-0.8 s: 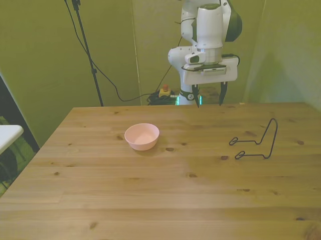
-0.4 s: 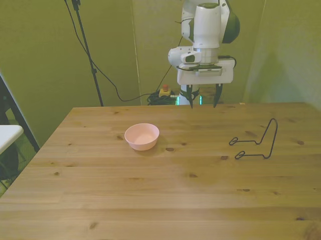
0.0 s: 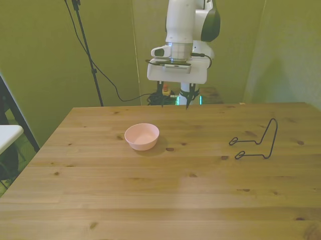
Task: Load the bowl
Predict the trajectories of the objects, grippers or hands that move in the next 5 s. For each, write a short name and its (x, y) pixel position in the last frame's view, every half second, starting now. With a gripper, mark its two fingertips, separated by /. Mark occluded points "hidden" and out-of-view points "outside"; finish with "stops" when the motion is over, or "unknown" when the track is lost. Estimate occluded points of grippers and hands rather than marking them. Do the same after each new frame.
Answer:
pink bowl: (142, 137) (142, 137) (142, 137) (143, 137) (148, 136) (174, 131) (199, 126) (215, 123) (226, 122) (236, 120) (246, 120)
gripper: (163, 105)/(184, 107) (153, 126)/(175, 129) (152, 138)/(173, 141) (153, 140)/(171, 143) (158, 141)/(165, 142) (162, 139)/(163, 139) (197, 125)/(197, 125) (231, 118)/(231, 118) (238, 112)/(238, 112) (245, 108)/(245, 108) (252, 105)/(252, 105)

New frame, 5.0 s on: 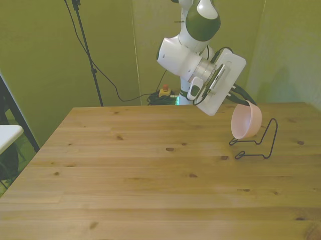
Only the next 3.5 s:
pink bowl: (246, 120) (252, 125) (254, 129) (253, 132) (253, 135) stops
gripper: (252, 105)/(252, 105) (257, 109)/(257, 109) (258, 114)/(258, 114) (258, 117)/(258, 117) (257, 120)/(257, 120) (255, 121)/(257, 118) (245, 114)/(251, 101) (206, 98)/(223, 82)

